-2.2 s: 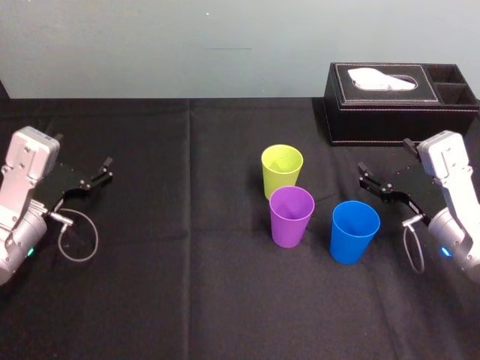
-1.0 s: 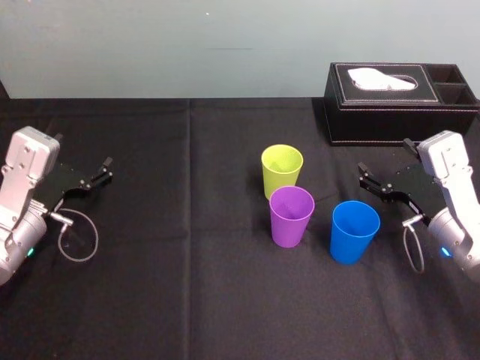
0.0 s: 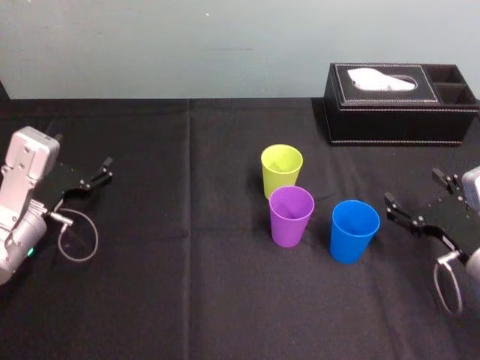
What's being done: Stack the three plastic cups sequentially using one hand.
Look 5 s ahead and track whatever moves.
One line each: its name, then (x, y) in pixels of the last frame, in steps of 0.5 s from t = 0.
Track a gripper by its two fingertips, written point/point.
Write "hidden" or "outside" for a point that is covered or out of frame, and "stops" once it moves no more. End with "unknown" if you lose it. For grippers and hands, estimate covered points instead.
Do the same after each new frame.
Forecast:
blue plastic cup: (353, 231) (353, 231) (353, 231) (353, 231) (353, 231) (353, 230) (353, 230) (353, 229) (344, 187) (336, 146) (319, 128)
robot's right gripper: (387, 195)/(431, 174) (385, 245)/(428, 222) (348, 254)/(389, 229) (339, 240)/(379, 220) (328, 232)/(368, 213) (324, 223)/(364, 205) (322, 221)/(362, 203) (326, 219)/(358, 204) (334, 194)/(365, 180) (322, 129)/(351, 115) (291, 112)/(317, 98)

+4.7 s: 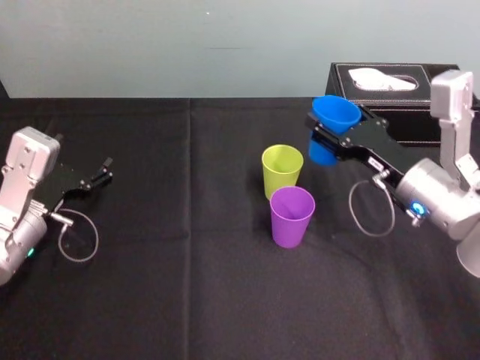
blue plastic cup: (333, 129) (310, 127) (294, 130) (287, 133) (284, 139) (282, 145) (281, 150) (280, 152) (277, 163) (278, 167) (279, 168)
robot's right gripper: (307, 115)/(334, 103) (282, 115)/(308, 100) (269, 124)/(292, 106) (263, 125)/(286, 108) (260, 131)/(283, 113) (258, 139)/(280, 122) (257, 141)/(279, 125) (257, 145)/(279, 129) (256, 147)/(281, 128) (256, 145)/(286, 123) (268, 138)/(300, 115)

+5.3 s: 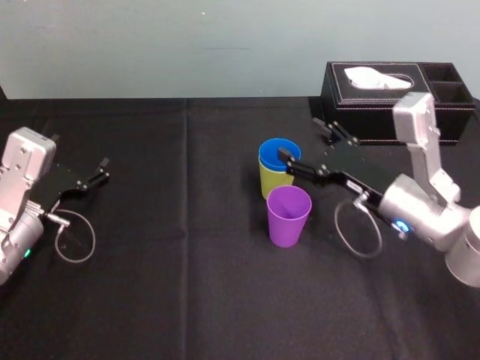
purple plastic cup: (290, 216) (290, 216) (290, 216) (290, 216) (290, 216) (290, 215) (290, 214) (290, 213) (291, 212) (292, 209) (298, 179)
robot's right gripper: (281, 150)/(313, 125) (322, 197)/(354, 171) (321, 243)/(350, 213) (298, 245)/(327, 214) (284, 232)/(313, 201) (274, 225)/(304, 196) (272, 218)/(303, 190) (267, 212)/(297, 185) (266, 212)/(296, 185) (269, 208)/(292, 188) (275, 180)/(299, 158)

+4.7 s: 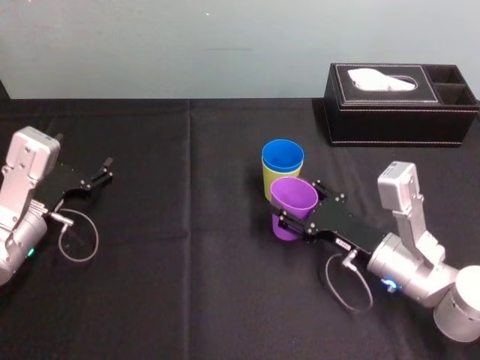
purple plastic cup: (293, 208) (301, 159) (299, 124) (291, 119) (287, 130) (283, 141) (283, 148) (280, 153) (279, 159) stops
robot's right gripper: (270, 203)/(293, 182) (279, 160)/(303, 138) (275, 116)/(299, 94) (268, 113)/(291, 92) (262, 125)/(284, 104) (262, 136)/(284, 116) (262, 143)/(283, 124) (262, 148)/(284, 129) (260, 151)/(288, 126) (283, 136)/(315, 112) (327, 136)/(369, 118)

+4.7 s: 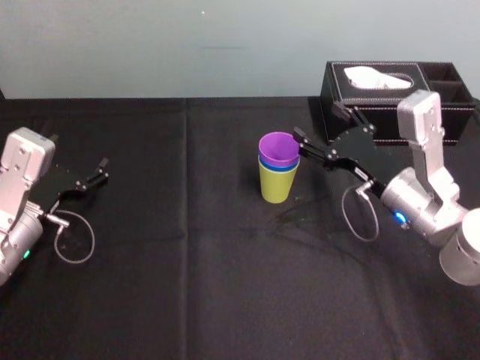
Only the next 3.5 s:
robot's right gripper: (297, 130)/(334, 108) (340, 142)/(385, 127) (339, 148)/(383, 133) stops

